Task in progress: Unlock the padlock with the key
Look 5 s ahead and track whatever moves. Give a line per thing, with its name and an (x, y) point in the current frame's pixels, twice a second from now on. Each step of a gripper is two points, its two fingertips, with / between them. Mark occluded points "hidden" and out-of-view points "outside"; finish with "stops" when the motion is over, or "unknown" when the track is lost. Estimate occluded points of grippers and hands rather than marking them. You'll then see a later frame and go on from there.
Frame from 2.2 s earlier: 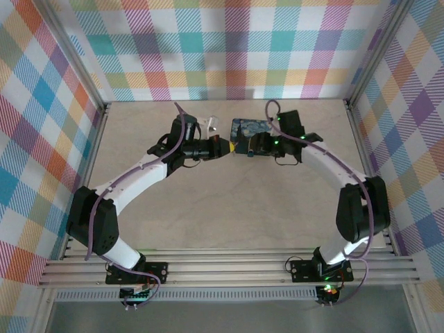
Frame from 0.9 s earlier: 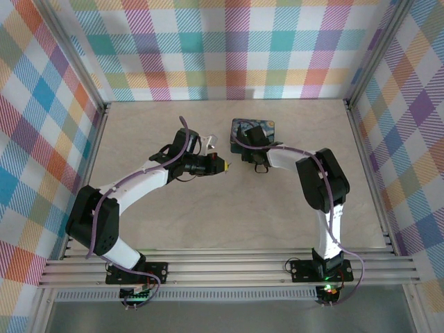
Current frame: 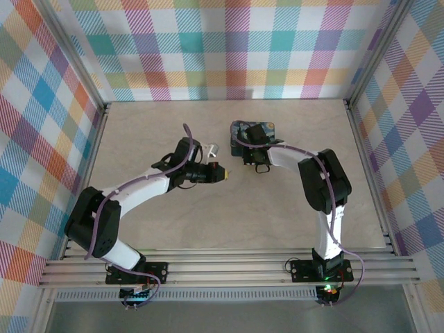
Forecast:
blue Starry Night tin box: (253, 139) (250, 145) (248, 146) (249, 144) (250, 141) (252, 139) (253, 138) (253, 137) (255, 140) (257, 144) (268, 155)
small blue padlock: hidden hidden (243, 160) hidden hidden hidden hidden hidden hidden hidden (266, 167)
small silver key: (228, 173) (231, 176) (232, 175) (230, 177) (229, 178) (232, 177) (233, 177) (233, 178) (235, 174) (237, 169) (245, 166)
robot's left gripper: (226, 175)/(227, 175) (229, 176)/(229, 176) (230, 177)/(231, 177) (227, 179)/(227, 179) (228, 179)/(228, 179) (231, 179)/(231, 179) (232, 179)/(232, 179) (231, 181)/(231, 181) (231, 180)/(231, 180) (235, 171)/(235, 171) (244, 169)/(244, 169)
robot's right gripper: (247, 158)/(251, 158) (247, 165)/(250, 165) (248, 165)/(249, 165) (233, 159)/(247, 160) (237, 156)/(251, 157) (244, 153)/(254, 154) (247, 153)/(255, 154) (248, 154)/(255, 155) (250, 154)/(255, 154) (257, 158)/(261, 159) (263, 166)/(267, 168)

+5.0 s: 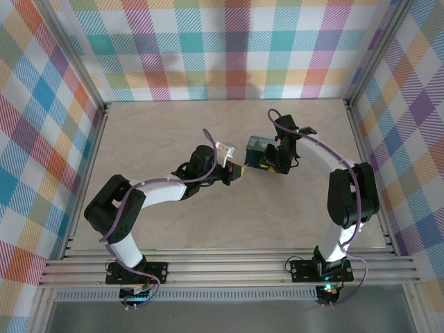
blue Starry Night tin box: (268, 155) (260, 150) (259, 152) (260, 153) (260, 153) (260, 153) (260, 153) (259, 153) (260, 152) (262, 154) (263, 157)
small blue padlock: (266, 167) (260, 161) (259, 162) (259, 162) (259, 162) (259, 162) (259, 162) (259, 161) (259, 161) (260, 166) (261, 172)
small silver key: (245, 166) (251, 169) (252, 167) (252, 168) (253, 167) (253, 166) (253, 166) (254, 165) (255, 164) (257, 169) (259, 177)
robot's left gripper: (243, 168)/(243, 168) (249, 173)/(249, 173) (249, 170)/(249, 170) (249, 170)/(249, 170) (250, 169)/(250, 169) (251, 169)/(251, 169) (251, 168)/(251, 168) (251, 165)/(251, 165) (254, 164)/(254, 164) (258, 174)/(258, 174) (258, 179)/(258, 179)
robot's right gripper: (263, 166)/(267, 168) (256, 159)/(260, 161) (255, 160)/(259, 162) (256, 159)/(260, 162) (257, 160)/(260, 163) (257, 160)/(260, 163) (256, 160)/(259, 163) (255, 159)/(258, 162) (257, 159)/(260, 162) (258, 167)/(262, 170) (258, 171)/(262, 173)

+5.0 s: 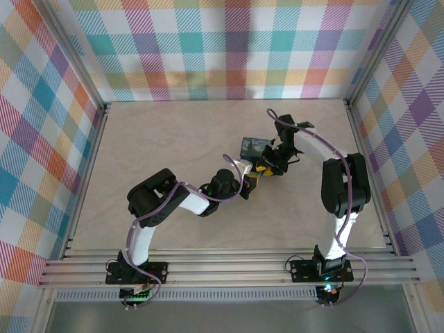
small blue padlock: (262, 172) (256, 174) (258, 178) hidden hidden hidden hidden hidden hidden hidden (259, 183)
small silver key: (259, 176) (259, 185) (258, 185) (253, 188) (250, 188) (248, 186) (247, 185) (245, 185) stops
robot's left gripper: (258, 178)/(258, 178) (256, 189)/(256, 189) (256, 190)/(256, 190) (250, 187)/(250, 187) (246, 187)/(246, 187) (243, 185)/(243, 185) (240, 184)/(246, 186) (236, 183)/(243, 185) (235, 167)/(242, 169) (243, 149)/(249, 149) (243, 151)/(248, 150)
robot's right gripper: (258, 171)/(262, 173) (249, 172)/(256, 177) (253, 177)/(262, 183) (255, 179)/(265, 183) (257, 176)/(266, 179) (259, 173)/(262, 175) (262, 174)/(263, 175) (261, 174)/(262, 174) (263, 181)/(263, 181) (264, 184)/(265, 184) (260, 183)/(261, 183)

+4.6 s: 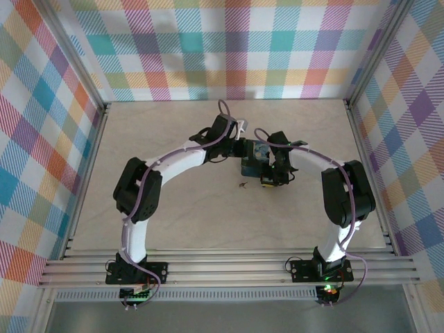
small blue padlock: hidden (259, 183) (261, 185) (266, 185) (270, 180) (268, 173) (241, 195) stops
robot's left gripper: (246, 148)/(251, 148) (243, 150)/(247, 150) (245, 155)/(248, 154) (225, 164)/(230, 162) (217, 168)/(222, 166) (206, 166)/(212, 164) (196, 175)/(203, 173) (174, 166)/(193, 163) (147, 143)/(173, 144) (134, 174)/(158, 172) (140, 170)/(163, 167)
robot's right gripper: (264, 184)/(264, 184) (259, 182)/(259, 182) (262, 183)/(262, 183) (268, 187)/(268, 187) (275, 180)/(275, 180) (270, 172)/(270, 172) (243, 193)/(245, 194) (236, 177)/(257, 185) (287, 150)/(313, 152) (296, 166)/(319, 168) (294, 163)/(317, 164)

